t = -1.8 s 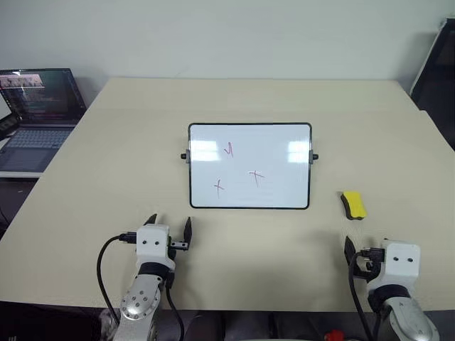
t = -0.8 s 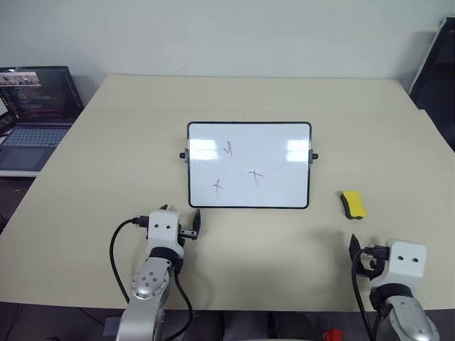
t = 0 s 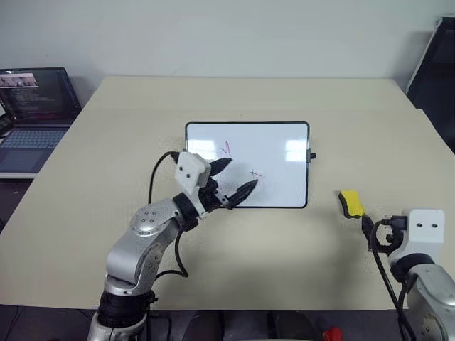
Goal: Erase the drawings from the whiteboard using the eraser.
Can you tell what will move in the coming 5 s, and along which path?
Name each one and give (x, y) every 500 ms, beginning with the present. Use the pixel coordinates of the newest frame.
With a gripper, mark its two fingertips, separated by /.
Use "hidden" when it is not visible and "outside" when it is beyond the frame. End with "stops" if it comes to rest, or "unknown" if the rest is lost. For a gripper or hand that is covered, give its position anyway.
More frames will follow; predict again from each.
yellow and black eraser: (353, 205) (353, 205) (352, 204) (350, 202) (353, 197) (354, 187) (314, 173) (271, 165) (251, 178) (265, 160) (263, 167)
left gripper: (232, 159)/(258, 180) (261, 184)/(276, 213) (277, 200)/(285, 234) (274, 202)/(281, 236) (268, 192)/(278, 224) (247, 182)/(265, 209) (221, 186)/(244, 207) (213, 182)/(239, 202) (212, 175)/(237, 195) (213, 174)/(238, 193) (215, 173)/(240, 192)
right gripper: (363, 213)/(404, 215) (349, 204)/(382, 201) (338, 199)/(369, 193) (338, 198)/(364, 192) (343, 192)/(362, 189) (344, 183)/(363, 181) (305, 174)/(323, 170) (264, 169)/(280, 162) (247, 184)/(258, 173) (262, 165)/(273, 156) (259, 172)/(271, 163)

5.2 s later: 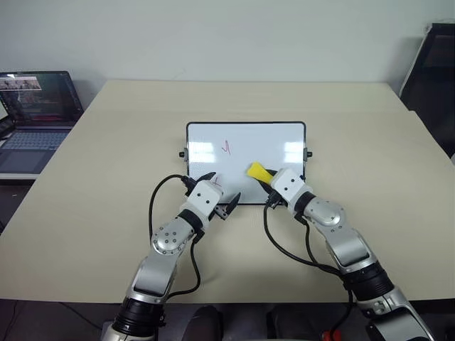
yellow and black eraser: (260, 173) (266, 158) (240, 134) (233, 144) (228, 159) (223, 174) (226, 166) (230, 151) (230, 149) (229, 154) (237, 155)
left gripper: (216, 172)/(240, 192) (210, 173)/(236, 192) (194, 170)/(222, 185) (196, 172)/(224, 187) (197, 173)/(225, 189) (198, 175)/(226, 190) (199, 175)/(227, 190) (200, 175)/(227, 190) (202, 175)/(230, 191) stops
right gripper: (256, 179)/(267, 169) (259, 162)/(274, 154) (235, 139)/(249, 129) (230, 149)/(242, 139) (225, 165)/(236, 154) (220, 180)/(230, 169) (223, 172)/(233, 161) (227, 158)/(237, 146) (225, 156)/(237, 144) (225, 160)/(236, 149) (232, 162)/(244, 150)

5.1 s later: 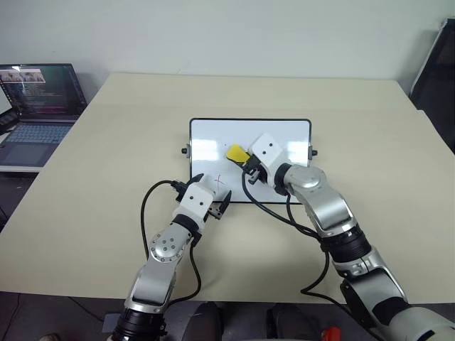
yellow and black eraser: (239, 156) (244, 153) (249, 150) (246, 152) (242, 155) (234, 174) (229, 174) (227, 165) (227, 158) (220, 183) (222, 175)
left gripper: (204, 173)/(231, 190) (205, 172)/(232, 189) (206, 172)/(232, 189) (199, 183)/(227, 199) (190, 197)/(220, 212) (188, 200)/(218, 215) stops
right gripper: (234, 162)/(246, 151) (238, 159)/(252, 148) (243, 156)/(257, 146) (240, 158)/(254, 147) (237, 160)/(250, 150) (232, 180)/(242, 168) (228, 181)/(237, 168) (226, 172)/(233, 160) (225, 164)/(232, 152) (221, 190)/(224, 176) (222, 183)/(227, 169)

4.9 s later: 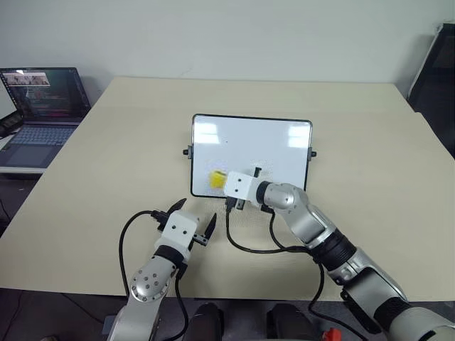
yellow and black eraser: (221, 180) (223, 172) (220, 187) (218, 172) (222, 180) (223, 182) (221, 172) (224, 177) (230, 159) (228, 146) (255, 148)
left gripper: (186, 198)/(216, 212) (187, 197)/(217, 212) (189, 197)/(218, 212) (189, 197)/(219, 212) (191, 195)/(220, 210) (193, 195)/(222, 210) (194, 193)/(224, 208) (196, 190)/(225, 206) (199, 188)/(227, 204) (199, 189)/(227, 205) (211, 176)/(238, 194)
right gripper: (221, 188)/(225, 174) (223, 179)/(227, 165) (221, 194)/(224, 181) (218, 179)/(223, 166) (222, 187)/(226, 173) (223, 189)/(226, 175) (221, 180)/(224, 166) (224, 184)/(228, 171) (229, 166)/(235, 153) (227, 153)/(234, 141) (251, 155)/(262, 143)

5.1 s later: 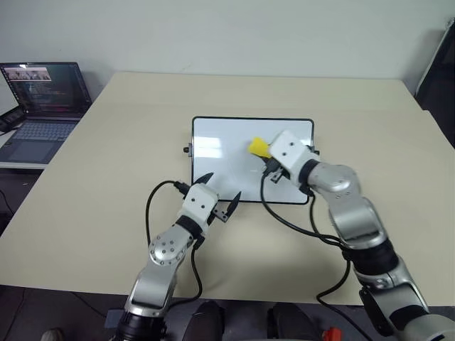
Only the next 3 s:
yellow and black eraser: (262, 149) (337, 165) (356, 192) (357, 197) (354, 200) (356, 203) (357, 205)
left gripper: (214, 173)/(241, 191) (278, 168)/(295, 201) (282, 188)/(290, 222) (283, 183)/(291, 216) (284, 181)/(292, 215) (277, 181)/(288, 212) (237, 173)/(260, 195)
right gripper: (257, 156)/(269, 144) (328, 170)/(345, 161) (346, 191)/(365, 185) (348, 194)/(367, 190) (344, 197)/(365, 192) (343, 203)/(375, 195) (353, 211)/(393, 207)

